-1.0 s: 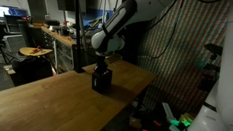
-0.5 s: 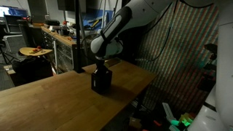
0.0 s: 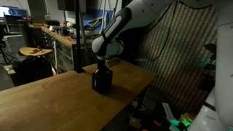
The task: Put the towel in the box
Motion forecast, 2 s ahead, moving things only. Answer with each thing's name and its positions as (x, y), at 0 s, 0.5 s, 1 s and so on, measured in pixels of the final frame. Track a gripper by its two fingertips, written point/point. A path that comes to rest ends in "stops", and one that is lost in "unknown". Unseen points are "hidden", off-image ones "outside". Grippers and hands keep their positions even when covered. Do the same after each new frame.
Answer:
gripper: (102, 81)/(101, 81) (102, 81)/(100, 81) (101, 81)/(100, 82) (103, 73)/(102, 73) (104, 64)/(103, 65)

